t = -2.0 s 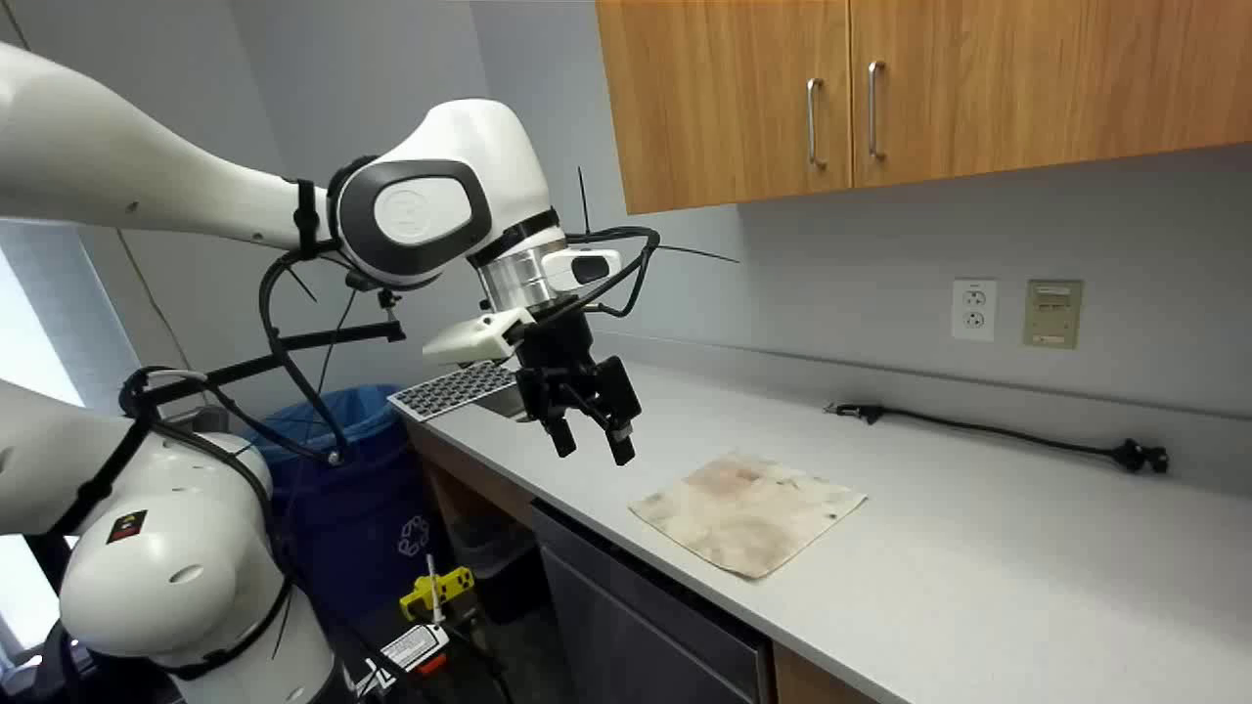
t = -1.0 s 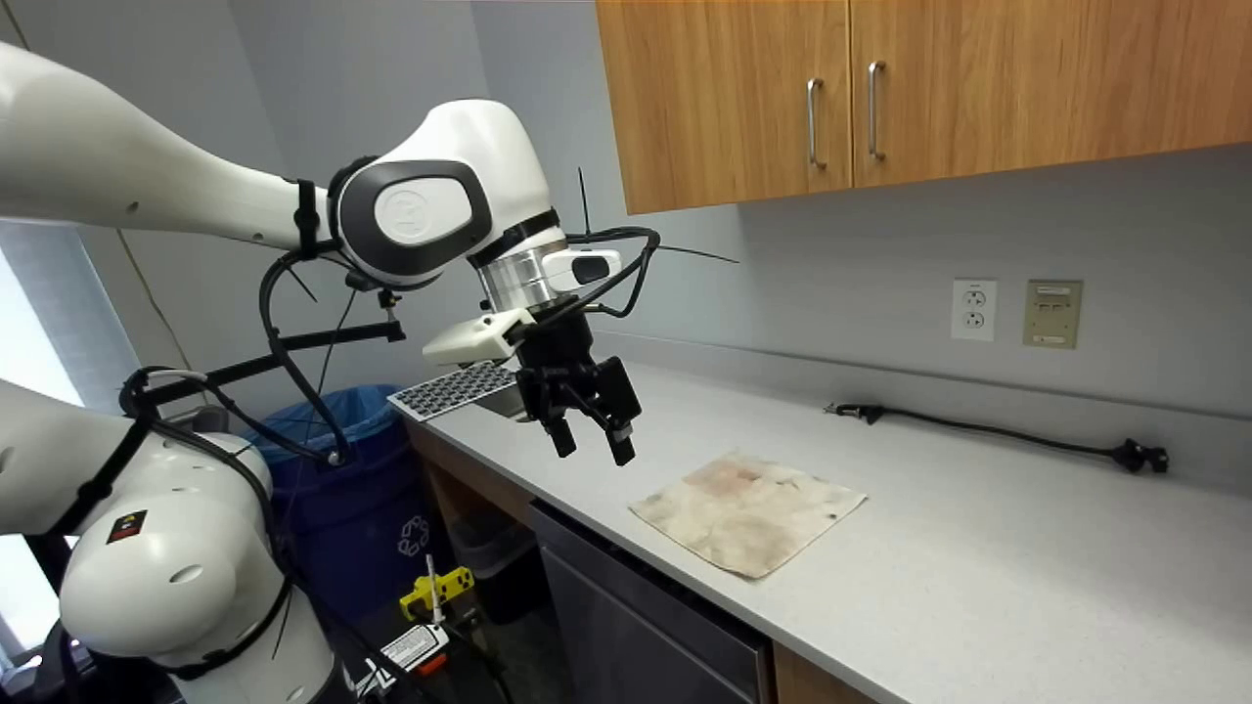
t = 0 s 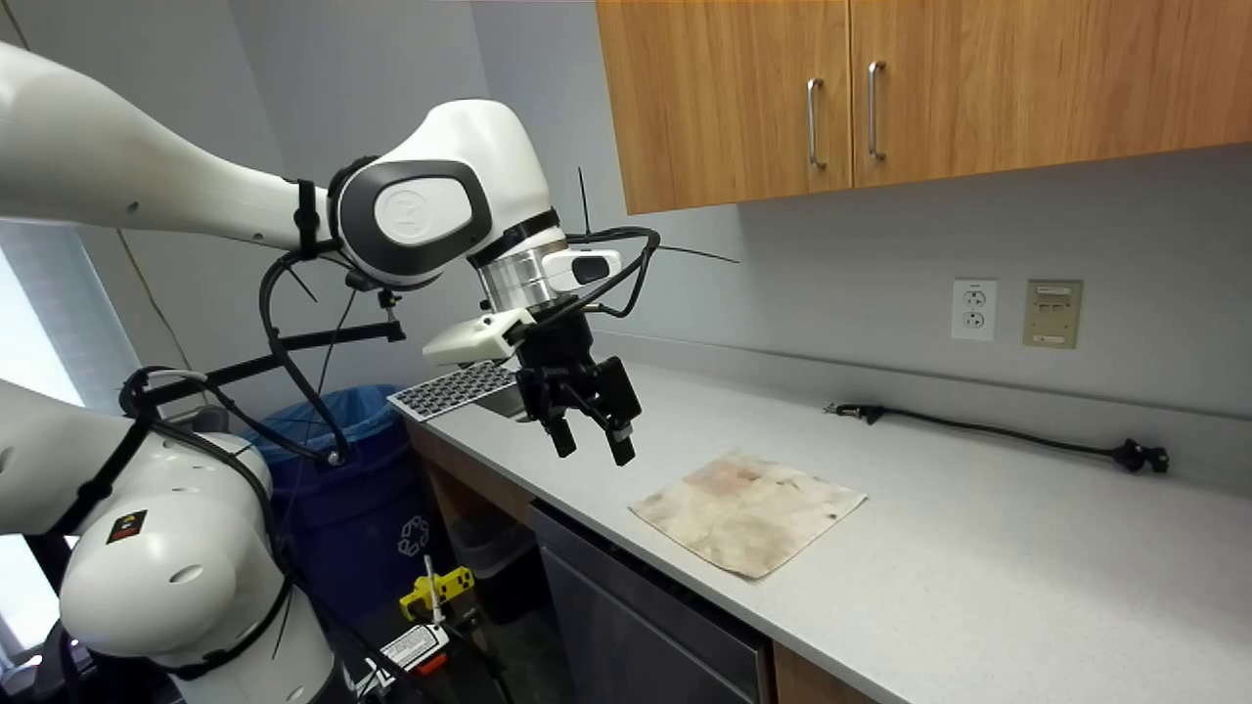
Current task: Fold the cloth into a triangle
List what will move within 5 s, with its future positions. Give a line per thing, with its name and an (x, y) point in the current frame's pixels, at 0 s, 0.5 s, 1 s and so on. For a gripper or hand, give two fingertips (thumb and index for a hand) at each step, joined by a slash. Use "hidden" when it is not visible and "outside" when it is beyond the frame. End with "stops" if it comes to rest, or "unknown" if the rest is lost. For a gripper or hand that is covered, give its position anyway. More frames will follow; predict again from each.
gripper: (626, 459)/(572, 453) (626, 459)/(572, 453) (706, 438)/(645, 433) (740, 443)/(677, 437) (736, 440)/(677, 437) (754, 424)/(703, 419) (755, 420)/(705, 415) (751, 424)/(702, 417) (787, 412)/(738, 405) (818, 454)/(769, 442) (842, 456)/(793, 446)

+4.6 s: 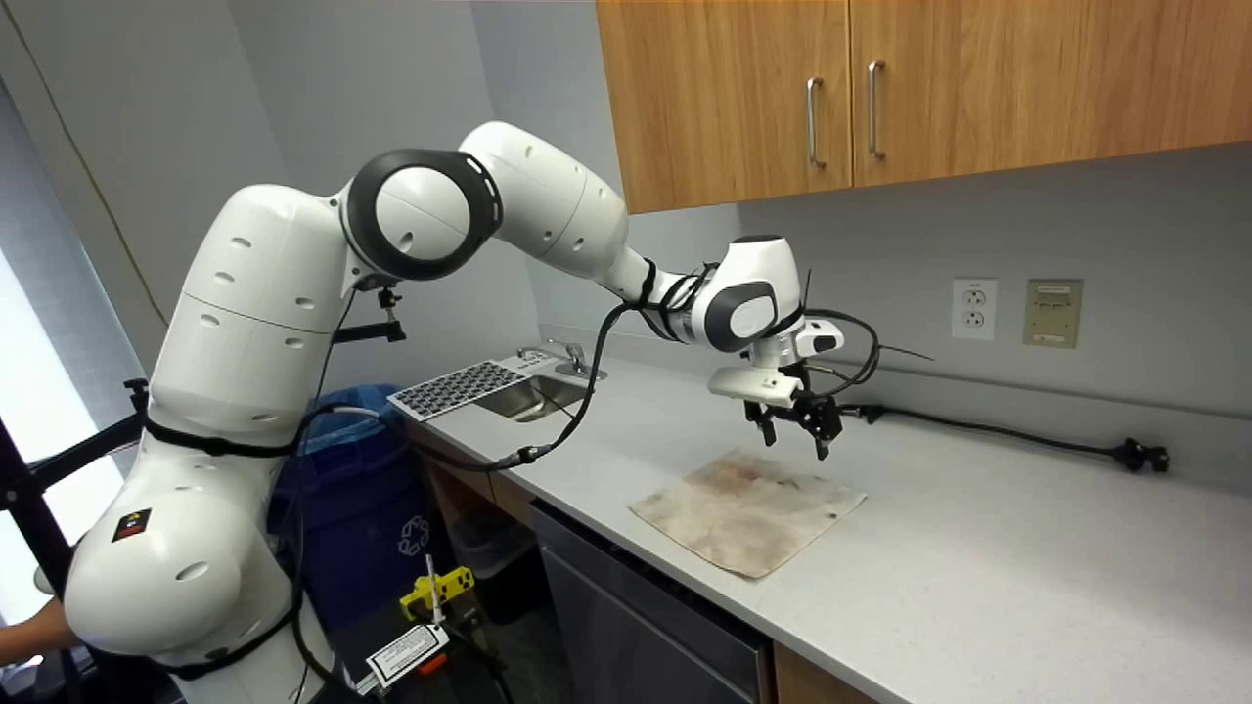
gripper: (822, 457)/(774, 445) (843, 458)/(794, 447) (844, 464)/(795, 452) (850, 483)/(799, 474) (856, 497)/(804, 489) (862, 502)/(808, 492) (868, 500)/(814, 490) (870, 504)/(817, 494) (866, 501)/(827, 494) (849, 496)/(842, 494) (851, 491)/(849, 491)

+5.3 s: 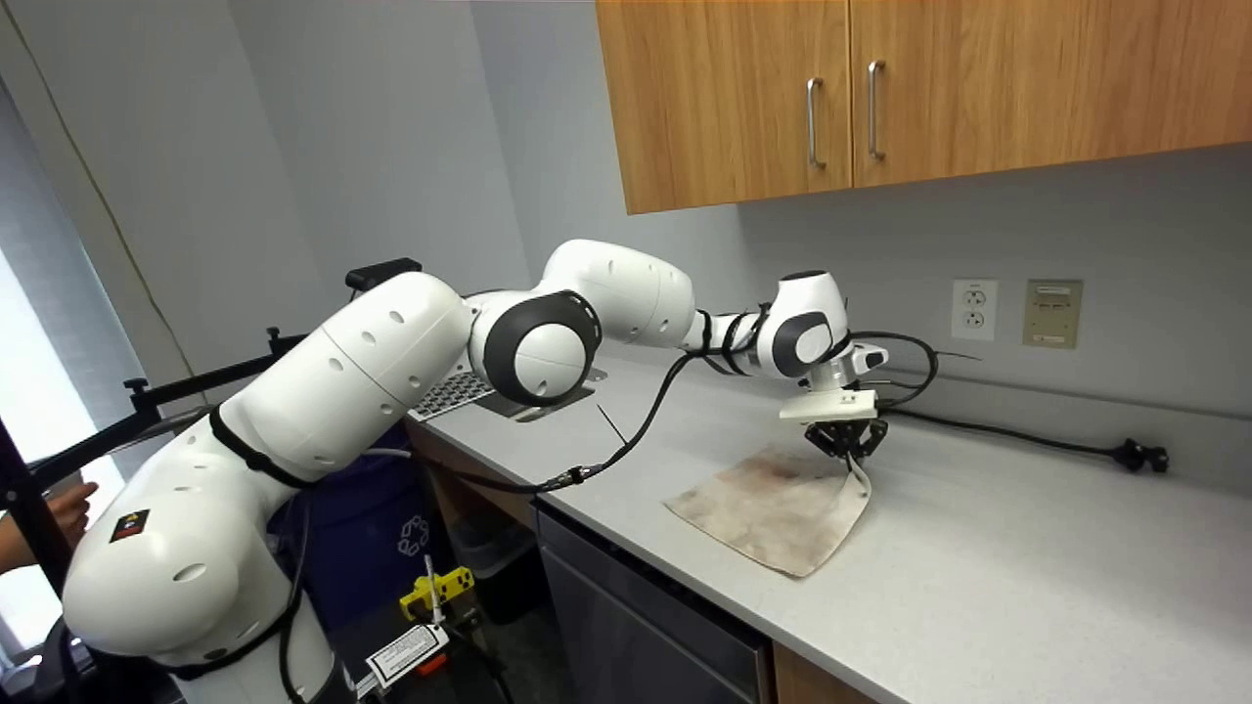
stained beige cloth: (775, 508) (769, 510) (763, 512) (759, 512) (755, 512) (752, 512) stops
gripper: (859, 475)/(857, 475) (846, 452)/(844, 452) (801, 477)/(800, 477) (768, 484)/(767, 484) (745, 482)/(743, 482) (733, 494)/(732, 494) (724, 488)/(723, 488) (723, 482)/(722, 482) (716, 488)/(715, 488) (721, 485)/(714, 485) (733, 483)/(700, 483)

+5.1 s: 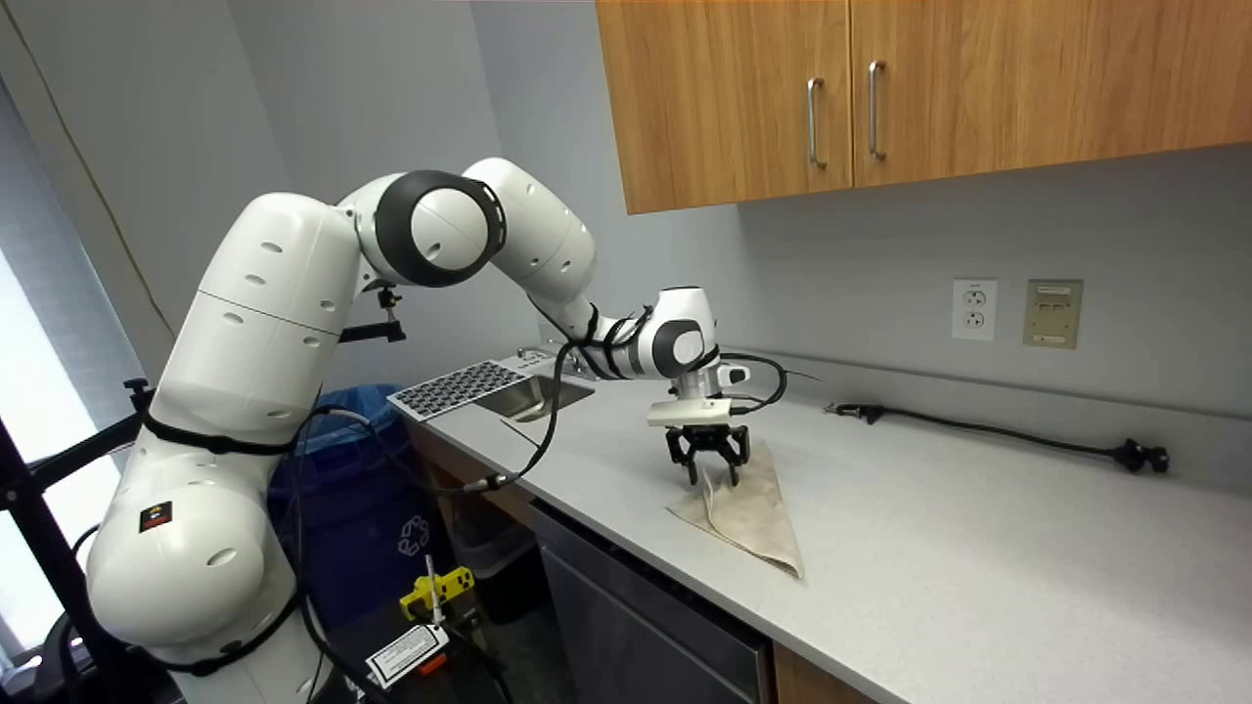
gripper: (735, 483)/(697, 483) (733, 485)/(688, 484) (710, 493)/(664, 489) (696, 493)/(649, 489) (688, 499)/(642, 492) (694, 509)/(648, 498) (690, 507)/(646, 495) (680, 504)/(635, 491) (684, 496)/(638, 482) (742, 495)/(692, 482) (790, 517)/(735, 502)

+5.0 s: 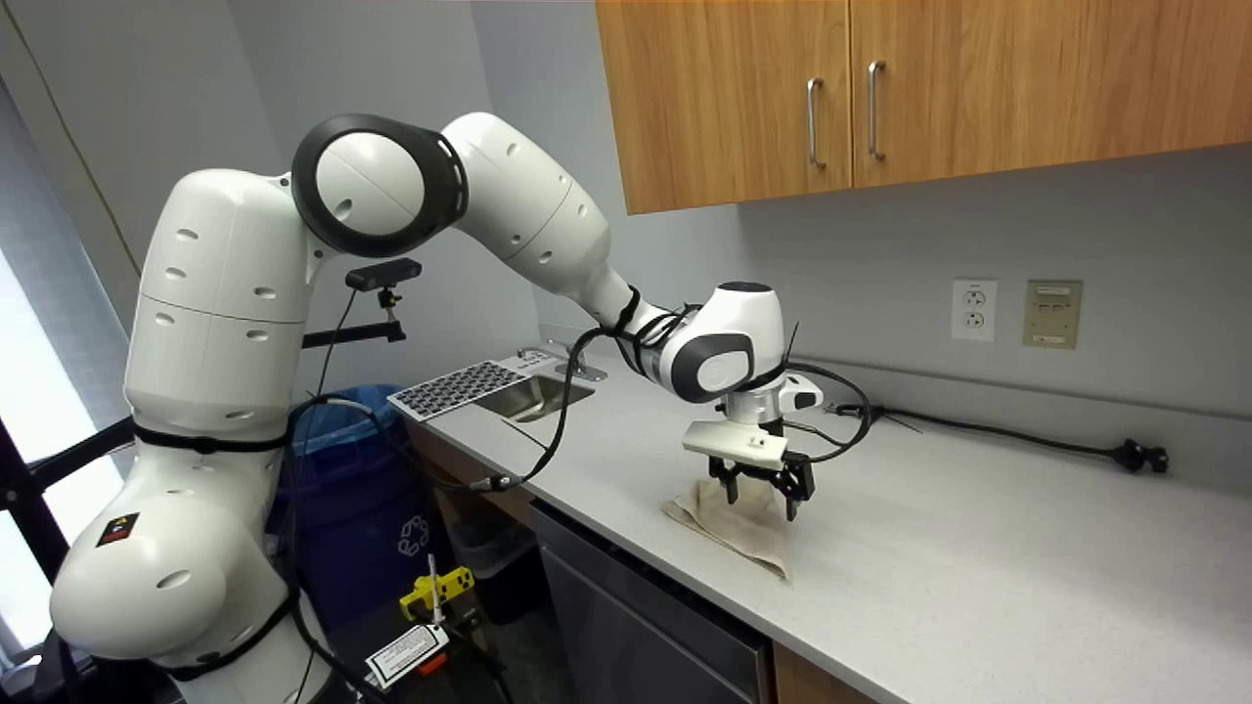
operator's hand: outside outside outside outside outside outside outside (59, 489)/(92, 483) (72, 477)/(109, 468) (78, 467)/(113, 456) (67, 469)/(102, 460)
gripper: (790, 517)/(735, 502) (797, 539)/(741, 521) (803, 558)/(749, 540) (809, 571)/(755, 552) (798, 573)/(767, 562) (790, 566)/(788, 566) (826, 556)/(823, 556) (812, 498)/(809, 498) (780, 467)/(778, 468) (761, 463)/(759, 463) (760, 457)/(743, 460)

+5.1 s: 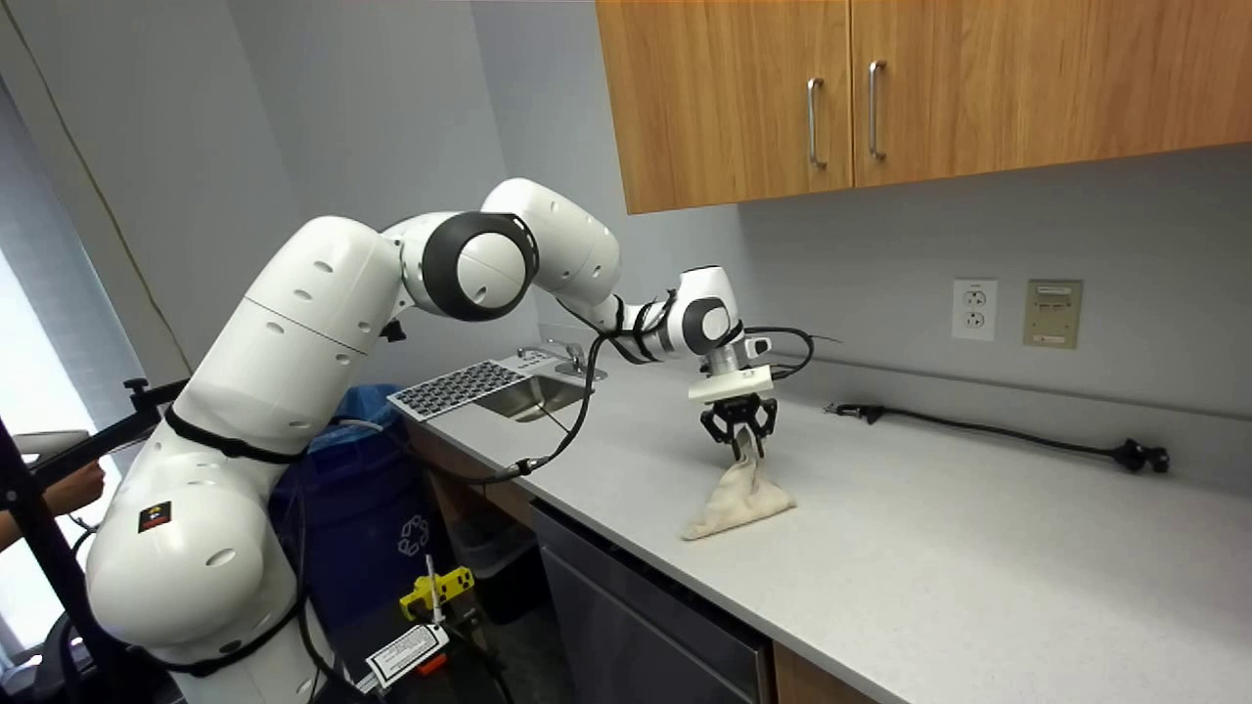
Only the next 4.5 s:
operator's hand: (65, 469)/(100, 462) (22, 422)/(56, 403) outside outside outside outside outside outside outside outside
gripper: (762, 456)/(741, 459) (769, 437)/(725, 446) (761, 403)/(715, 412) (750, 392)/(702, 398) (736, 404)/(687, 407) (720, 424)/(669, 425) stops

